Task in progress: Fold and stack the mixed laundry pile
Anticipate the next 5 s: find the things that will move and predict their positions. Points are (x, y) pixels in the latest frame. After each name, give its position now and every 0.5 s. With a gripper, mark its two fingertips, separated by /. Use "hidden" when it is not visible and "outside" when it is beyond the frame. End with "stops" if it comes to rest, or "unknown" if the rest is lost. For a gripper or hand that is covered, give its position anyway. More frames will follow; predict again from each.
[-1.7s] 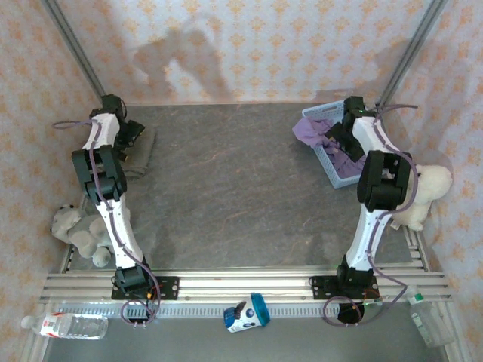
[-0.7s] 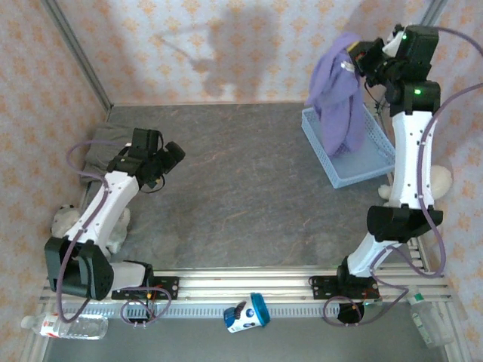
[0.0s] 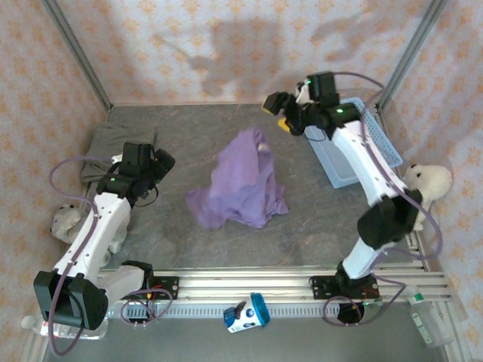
purple T-shirt: (241, 185) (238, 189) (236, 193) (235, 196) (235, 196) (235, 195) (234, 194) (230, 156) (225, 145) (222, 146) (214, 138)
robot's left gripper: (148, 182)/(166, 161) (189, 197)/(212, 185) (209, 201)/(221, 197) (216, 192)/(216, 192) (210, 198)/(219, 195) (217, 187)/(217, 187) (214, 170)/(214, 170) (166, 94)/(166, 94) (112, 111)/(112, 111) (113, 115)/(113, 115) (59, 65)/(59, 65)
robot's right gripper: (264, 108)/(278, 122) (270, 183)/(286, 193) (269, 184)/(284, 192) (271, 188)/(286, 196) (272, 192)/(288, 199) (271, 192)/(287, 200) (256, 207)/(272, 211) (284, 153)/(284, 153) (318, 134)/(318, 134) (299, 125)/(299, 125) (310, 112)/(311, 112)

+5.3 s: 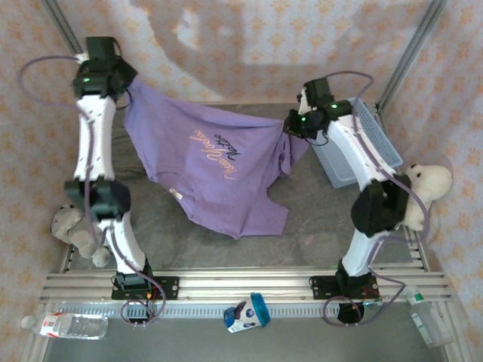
purple T-shirt: (214, 161) (227, 163) (231, 162) (223, 159) (219, 161) (215, 163) (212, 164) (212, 164) (208, 161) (214, 164) (215, 164)
robot's left gripper: (122, 76)/(122, 76) (172, 131)/(188, 119) (227, 196)/(235, 192) (198, 204)/(206, 200) (176, 196)/(188, 191) (176, 203)/(188, 199) (175, 202)/(187, 197) (174, 202)/(187, 197) (174, 202)/(186, 197) (168, 201)/(181, 197) (161, 192)/(180, 187)
robot's right gripper: (286, 129)/(289, 130) (288, 146)/(304, 150) (300, 174)/(316, 178) (301, 180)/(315, 184) (287, 186)/(299, 191) (292, 176)/(293, 176) (287, 159)/(298, 160) (283, 180)/(288, 180) (279, 150)/(279, 150) (268, 186)/(281, 185) (274, 206)/(285, 208)

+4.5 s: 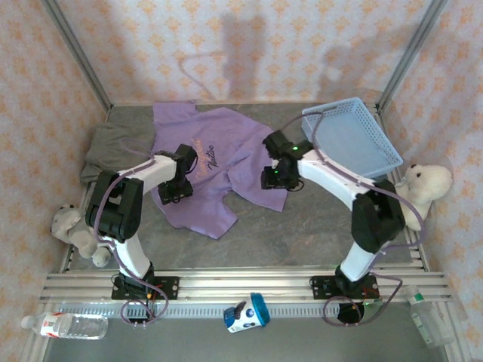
purple T-shirt: (214, 164) (215, 164) (216, 164) (217, 164) (217, 161) (217, 161) (220, 164) (222, 161) (226, 107) (227, 117) (234, 167)
robot's left gripper: (168, 201)/(182, 197) (161, 192)/(180, 187) (175, 225)/(196, 219) (184, 219)/(187, 218) (182, 177)/(198, 175) (167, 205)/(184, 200) (182, 225)/(186, 224) (178, 213)/(178, 213) (164, 63)/(164, 63) (123, 83)/(123, 83) (163, 225)/(168, 219)
robot's right gripper: (267, 186)/(280, 186) (274, 206)/(285, 208) (295, 200)/(296, 200) (301, 200)/(301, 200) (300, 198)/(300, 198) (300, 199)/(300, 199) (303, 208)/(303, 208) (311, 214)/(311, 214) (310, 65)/(310, 65) (315, 112)/(315, 112) (310, 211)/(318, 216)

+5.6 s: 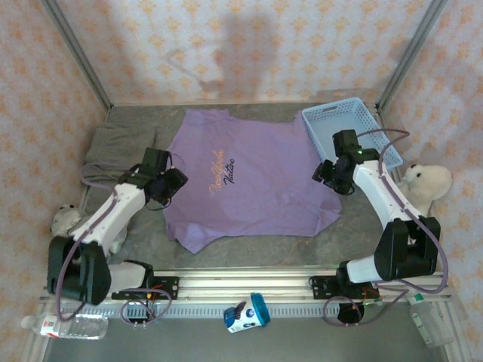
purple T-shirt: (245, 177) (244, 177) (226, 166) (226, 165) (227, 165) (227, 165) stops
robot's left gripper: (170, 194)/(182, 182) (181, 188)/(188, 181) (160, 182)/(167, 176) (158, 167)/(172, 159) (168, 197)/(181, 188) (166, 194)/(179, 185) (164, 194)/(178, 186) (164, 195)/(178, 187) (163, 196)/(180, 186) (157, 195)/(175, 185) (178, 232)/(189, 226)
robot's right gripper: (318, 180)/(331, 187) (295, 180)/(306, 185) (273, 156)/(284, 163) (292, 177)/(306, 181) (301, 190)/(313, 194) (332, 214)/(341, 219) (305, 184)/(314, 189) (307, 191)/(307, 191) (325, 207)/(338, 214) (304, 190)/(318, 196) (296, 196)/(310, 201)

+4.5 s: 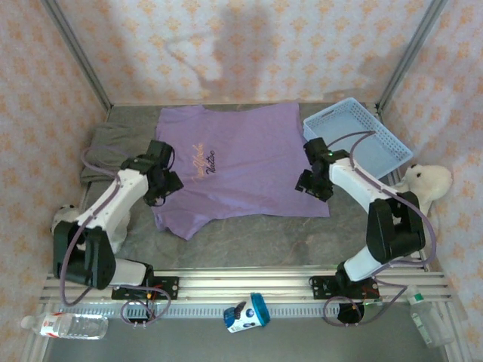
purple T-shirt: (230, 167) (230, 167) (230, 168) (230, 168) (230, 168) (230, 169) (230, 169) (231, 164) (232, 157) (233, 150) (235, 156)
robot's left gripper: (158, 197)/(175, 187) (180, 232)/(190, 226) (202, 236)/(212, 229) (175, 236)/(185, 226) (161, 247)/(170, 237) (173, 249)/(173, 249) (169, 227)/(169, 227) (161, 215)/(161, 215) (153, 169)/(153, 169) (160, 139)/(172, 131) (183, 174)/(186, 172)
robot's right gripper: (302, 190)/(317, 196) (296, 196)/(310, 201) (299, 198)/(313, 202) (306, 194)/(320, 199) (309, 196)/(323, 201) (310, 196)/(324, 201) (319, 205)/(333, 212) (325, 210)/(325, 210) (321, 179)/(321, 179) (311, 151)/(320, 157) (294, 163)/(302, 167)

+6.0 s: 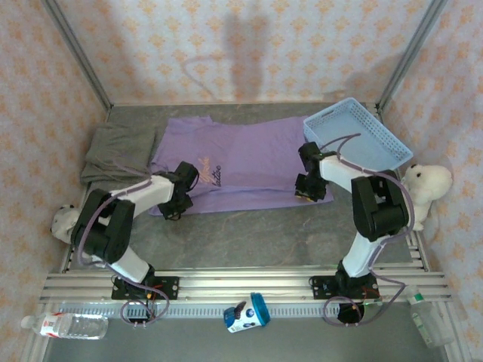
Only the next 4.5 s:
purple T-shirt: (239, 167) (242, 182) stops
robot's left gripper: (174, 211)/(175, 211) (173, 217)/(178, 214) (181, 214)/(189, 209) (185, 212)/(188, 210) (190, 193)/(190, 193) (195, 165)/(209, 160) (172, 211)/(182, 207) stops
robot's right gripper: (302, 197)/(308, 199) (301, 210)/(311, 214) (298, 193)/(308, 197) (300, 192)/(311, 196) (304, 190)/(314, 194) (306, 191)/(316, 196) (309, 200)/(318, 204) (304, 186)/(317, 192) (310, 179)/(321, 184) (282, 206)/(286, 207)

